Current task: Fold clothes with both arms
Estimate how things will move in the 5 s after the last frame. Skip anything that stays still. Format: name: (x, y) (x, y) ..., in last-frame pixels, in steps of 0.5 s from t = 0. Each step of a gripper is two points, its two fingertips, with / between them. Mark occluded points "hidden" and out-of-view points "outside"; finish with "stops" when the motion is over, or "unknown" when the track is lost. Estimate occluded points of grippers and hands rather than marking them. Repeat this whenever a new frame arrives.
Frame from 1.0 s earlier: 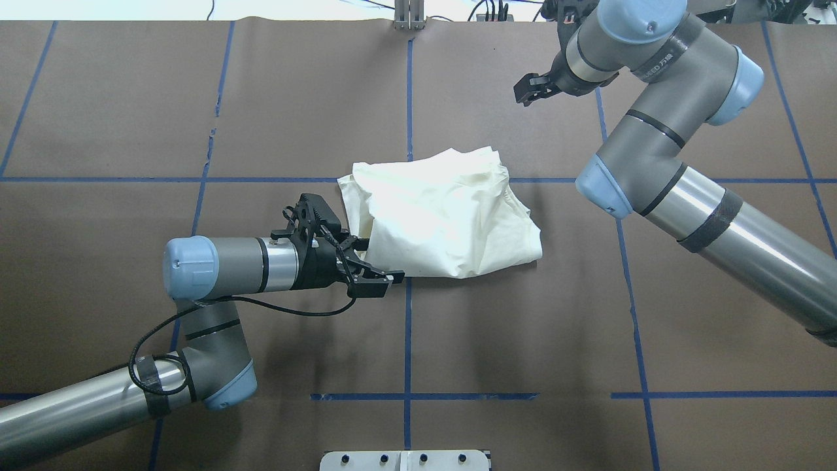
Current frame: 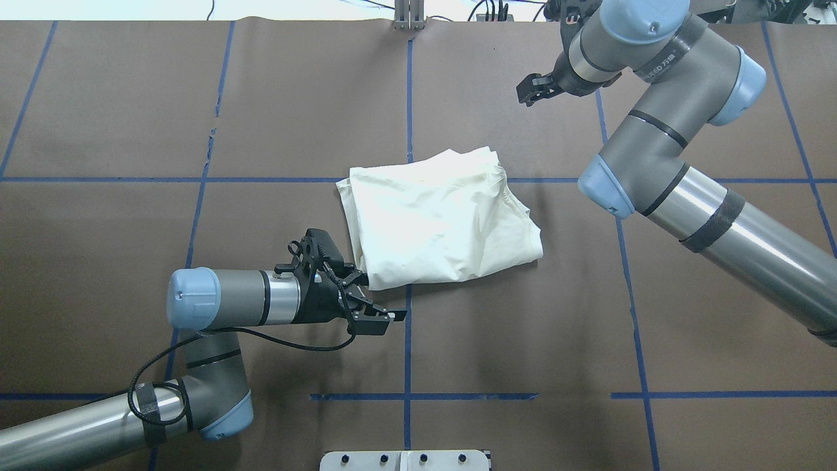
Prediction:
robot's left gripper: (383, 281)/(405, 314) (376, 290)/(396, 323) (356, 278)/(376, 305) (368, 273)/(394, 278) (382, 297)/(409, 294) (385, 297)/(412, 294) (392, 293)/(417, 282) (381, 281)/(405, 264) (373, 284)/(396, 266) (374, 280)/(397, 262) (355, 240)/(382, 219)
robot's right gripper: (528, 102)/(576, 93) (529, 102)/(576, 93) (528, 102)/(575, 93) (527, 102)/(575, 93) (528, 103)/(575, 93) (528, 103)/(575, 94) (527, 103)/(575, 94) (528, 103)/(575, 94) (528, 103)/(576, 94) (529, 102)/(576, 93) (546, 92)/(594, 85)

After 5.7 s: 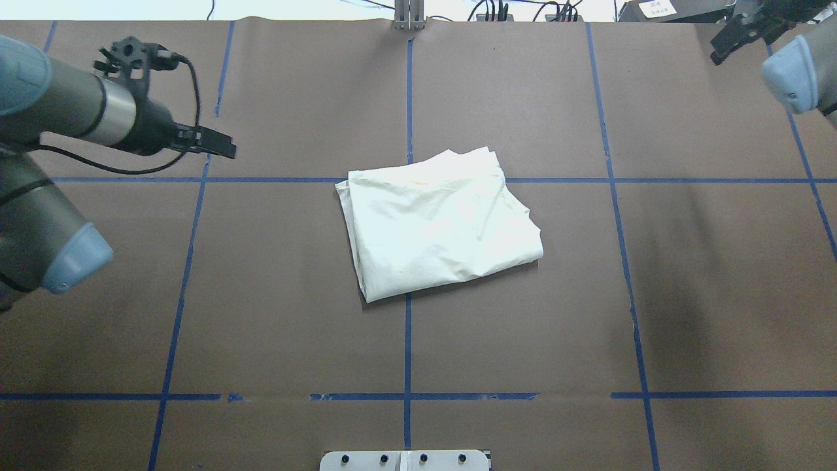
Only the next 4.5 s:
robot's left gripper: (189, 146)/(234, 152) outside/(1, 101) outside outside outside outside outside outside outside outside
robot's right gripper: (714, 62)/(761, 43) outside outside outside outside outside stops

